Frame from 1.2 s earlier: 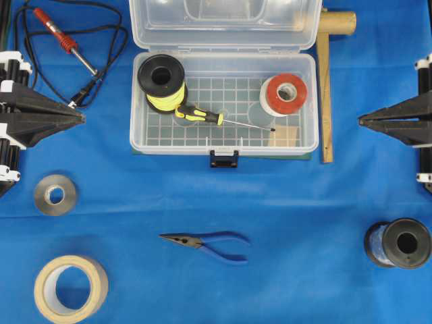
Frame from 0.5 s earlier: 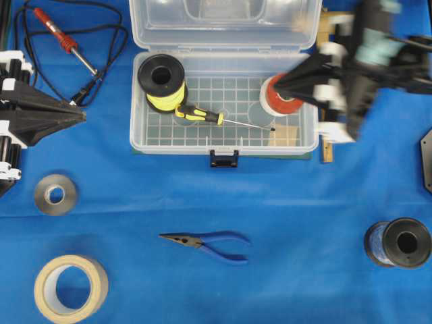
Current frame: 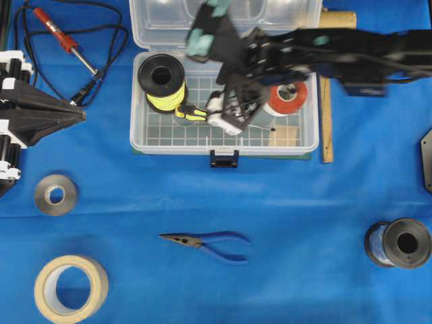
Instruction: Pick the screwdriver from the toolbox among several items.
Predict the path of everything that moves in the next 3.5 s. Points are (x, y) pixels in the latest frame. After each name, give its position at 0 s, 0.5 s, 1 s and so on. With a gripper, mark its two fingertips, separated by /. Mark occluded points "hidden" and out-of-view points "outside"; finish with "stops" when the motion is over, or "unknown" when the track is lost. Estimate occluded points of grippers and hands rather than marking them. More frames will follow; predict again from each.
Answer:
yellow and black screwdriver: (224, 119) (230, 111) (236, 103) hidden hidden (215, 216) stops
robot's right gripper: (208, 110)/(225, 79) (200, 127)/(216, 101) (206, 111)/(213, 98) (224, 139)/(231, 122) (193, 209)/(198, 192) (190, 224)/(195, 208) (206, 215)/(218, 176) (280, 173)/(293, 128)

